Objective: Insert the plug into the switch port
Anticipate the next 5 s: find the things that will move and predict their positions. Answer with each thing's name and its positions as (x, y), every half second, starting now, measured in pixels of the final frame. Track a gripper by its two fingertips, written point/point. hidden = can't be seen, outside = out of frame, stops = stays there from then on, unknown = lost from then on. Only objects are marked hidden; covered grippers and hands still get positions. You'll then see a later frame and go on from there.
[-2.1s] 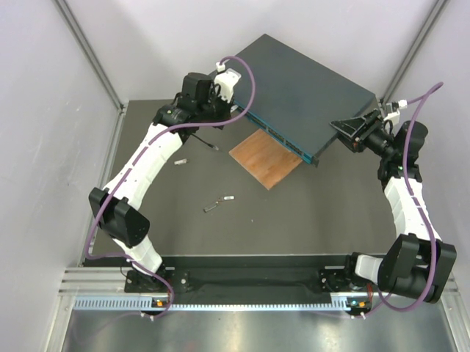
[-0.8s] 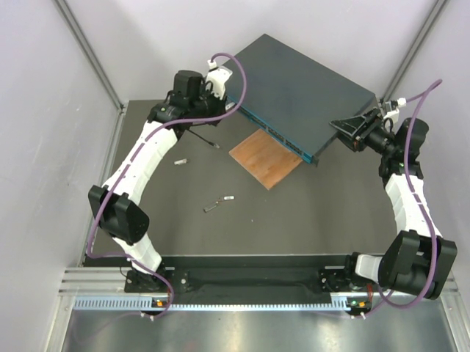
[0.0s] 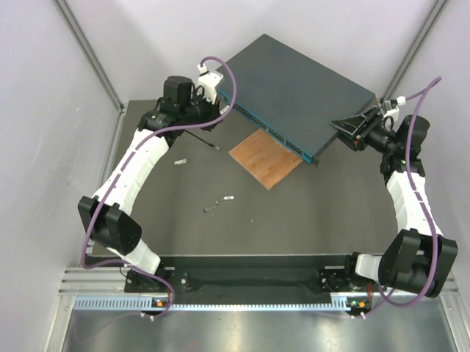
small silver transceiver plug: (224, 110) (227, 108) (228, 107) (231, 108) stops
robot's left gripper: (219, 117)/(221, 119) (222, 115)/(224, 116) (223, 114)/(225, 115) (226, 115)/(228, 117) (226, 115)/(229, 117) (226, 115)/(229, 117) (227, 114)/(229, 116) (228, 116)/(230, 117) (229, 118)/(231, 119) (229, 118)/(231, 120) (230, 114)/(232, 116)

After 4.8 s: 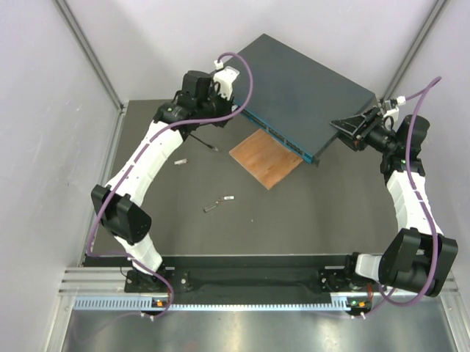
robot's left gripper: (229, 115)/(232, 116) (230, 114)/(233, 115) (235, 109)/(238, 111) (234, 107)/(244, 114) (218, 104)/(226, 109) (224, 111)/(224, 111) (230, 111)/(230, 111) (233, 110)/(233, 110) (235, 109)/(235, 109) (235, 110)/(235, 110) (187, 108)/(193, 110)

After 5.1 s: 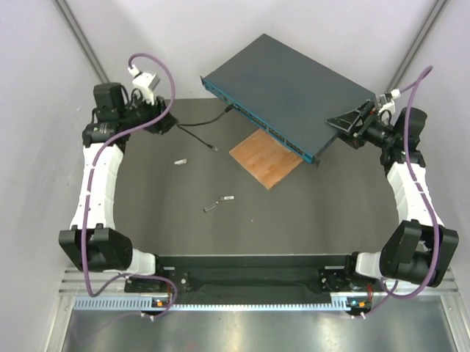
black cable: (203, 128) (203, 128) (203, 128) (203, 128) (203, 128) (203, 128) (203, 128) (204, 126) (210, 126) (214, 126) (205, 127)
robot's left gripper: (170, 117)/(178, 120) (170, 157)/(178, 165) (179, 166)/(182, 175) (182, 159)/(184, 167) (186, 151)/(187, 160) (187, 155)/(187, 162) (177, 166)/(177, 173) (170, 155)/(175, 164) (172, 155)/(178, 162) (174, 162)/(174, 162) (170, 170)/(170, 170)
robot's right gripper: (328, 121)/(333, 131) (330, 128)/(342, 134) (335, 126)/(348, 131) (335, 127)/(348, 132) (335, 127)/(348, 133) (335, 127)/(347, 133) (336, 127)/(348, 133) (336, 127)/(348, 132) (337, 124)/(350, 129) (339, 121)/(353, 125) (342, 113)/(361, 110)

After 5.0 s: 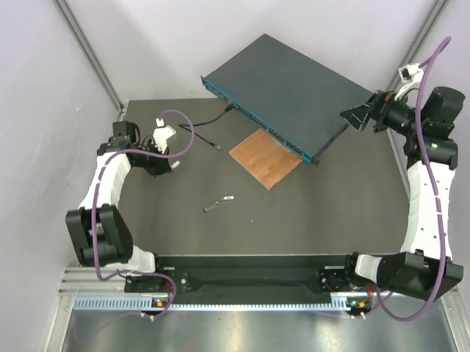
small silver transceiver plug: (174, 165) (222, 167) (235, 178) hidden (242, 163) (233, 171) (226, 177) stops
robot's left gripper: (171, 170)/(171, 170) (216, 171)/(216, 171) (234, 187)/(234, 188) (237, 187)/(237, 187) (212, 154)/(216, 164) (207, 159)/(209, 176) (218, 170)/(216, 185) (221, 169)/(220, 180) stops
robot's right gripper: (341, 112)/(360, 109) (271, 151)/(279, 123) (248, 184)/(242, 162) (241, 182)/(241, 182) (249, 170)/(249, 170) (236, 182)/(236, 182) (231, 183)/(231, 183) stops

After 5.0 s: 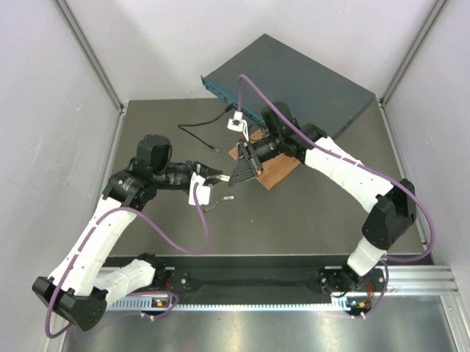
small silver transceiver plug: (224, 177) (226, 174) (228, 151) (228, 137) (228, 134) (229, 122) (229, 117) stops
robot's left gripper: (222, 173)/(221, 178) (222, 173)/(222, 177) (222, 155)/(224, 157) (224, 137)/(226, 139) (224, 138)/(227, 139) (225, 125)/(228, 126) (226, 120)/(228, 122) (226, 118)/(229, 119) (227, 118)/(230, 120) stops
robot's right gripper: (229, 184)/(229, 184) (229, 180)/(231, 172) (290, 131)/(302, 122) (329, 136)/(341, 143) (327, 131)/(336, 140) (328, 129)/(331, 135) stops

